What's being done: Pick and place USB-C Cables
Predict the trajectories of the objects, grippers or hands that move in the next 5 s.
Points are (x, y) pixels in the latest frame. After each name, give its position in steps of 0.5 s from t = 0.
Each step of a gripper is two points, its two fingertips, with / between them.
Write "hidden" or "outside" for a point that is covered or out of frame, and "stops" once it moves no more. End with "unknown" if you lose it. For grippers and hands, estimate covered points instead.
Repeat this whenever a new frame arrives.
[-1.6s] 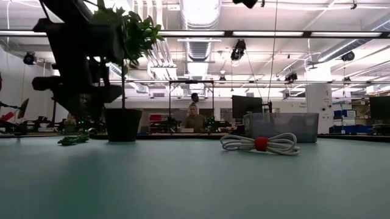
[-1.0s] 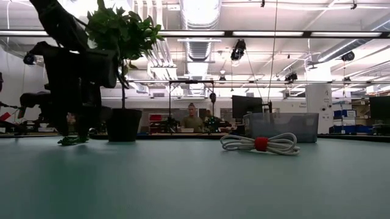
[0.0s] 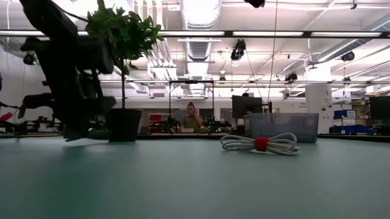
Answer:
green coiled cable: (87, 134) (121, 68) (149, 13) (147, 7) (154, 9) (163, 11) (167, 10) (172, 8) (175, 9) (176, 11) (193, 22)
robot's left gripper: (84, 129)/(84, 129) (117, 87)/(117, 87) (155, 5)/(155, 5) outside outside (170, 4)/(171, 3) (172, 0)/outside outside outside (180, 5)/outside (179, 21)/(182, 9)
robot's right gripper: outside/(247, 1) (230, 7)/(226, 13) (200, 13)/(199, 18) (191, 24)/(190, 29) outside/(195, 10) outside outside outside outside outside outside

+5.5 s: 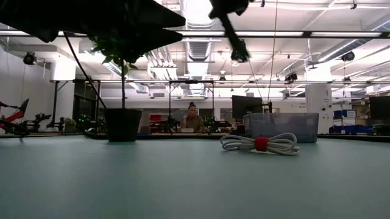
green coiled cable: (230, 32) (253, 56) (266, 84) (276, 107) (275, 110) (275, 117) (276, 125) (276, 130) (277, 132) stops
robot's left gripper: (179, 34)/(181, 22) (178, 36)/(182, 24) (178, 36)/(182, 24) (178, 36)/(182, 25) (178, 37)/(182, 26) (178, 37)/(182, 26) (178, 37)/(182, 26) (178, 37)/(182, 26) (179, 36)/(182, 22) (180, 21)/(182, 2) (177, 5)/outside
robot's right gripper: (211, 16)/(211, 17) (239, 55)/(239, 55) (268, 99)/(267, 99) (266, 111)/(266, 111) (264, 112)/(264, 112) (266, 117)/(266, 117) (267, 123)/(267, 123) (266, 124)/(265, 124) (265, 124)/(265, 124) (264, 124)/(263, 123) (264, 122)/(263, 121)

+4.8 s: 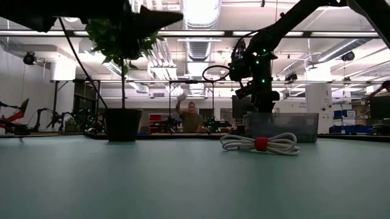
robot's left gripper: (179, 13)/outside (172, 44)/(174, 28) (177, 16)/outside (175, 10)/outside (175, 7)/outside (175, 7)/outside (175, 6)/outside (175, 4)/outside (176, 9)/outside (176, 9)/outside (176, 11)/outside
robot's right gripper: (263, 124)/(263, 123) (264, 107)/(264, 106) (251, 86)/(251, 87) (262, 69)/(262, 69) (289, 64)/(288, 65) (280, 95)/(279, 95) (264, 108)/(263, 108) (264, 127)/(267, 123) (268, 143)/(272, 140) (256, 140)/(261, 138) (253, 140)/(255, 139)

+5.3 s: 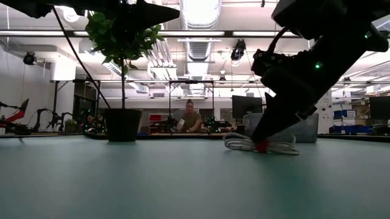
white coiled cable with red strap: (261, 144) (261, 145) (257, 117) (253, 89) (257, 61) (275, 95) (275, 109) (275, 126) (276, 132) stops
robot's left gripper: (175, 11)/outside (175, 12)/outside (175, 14)/outside (176, 15)/outside (176, 10)/outside (176, 11)/outside (176, 11)/outside (176, 11)/outside (169, 7)/outside (128, 17)/(122, 7) (99, 32)/(93, 24)
robot's right gripper: (255, 143)/(256, 143) (254, 146)/(256, 146) (252, 148)/(255, 147) (255, 149)/(255, 148) (252, 67)/(252, 67) (278, 96)/(278, 96) (276, 112)/(275, 113) (271, 113)/(271, 112) (252, 92)/(252, 94) (231, 59)/(230, 60) (256, 45)/(255, 46)

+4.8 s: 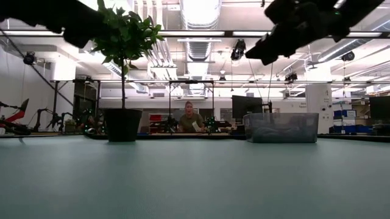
robot's left gripper: (109, 26)/(102, 17) (89, 36)/(88, 35) (85, 36)/(85, 36) (86, 39)/(86, 39) (87, 44)/(87, 44) (88, 48)/(88, 48) (88, 52)/(88, 52) (89, 57)/(89, 57) (89, 60)/(89, 60) stops
robot's right gripper: (246, 53)/(245, 54) (266, 44)/(266, 44) (280, 46)/(279, 47) (294, 42)/(293, 43) (309, 33)/(308, 34) (309, 39)/(307, 40) stops

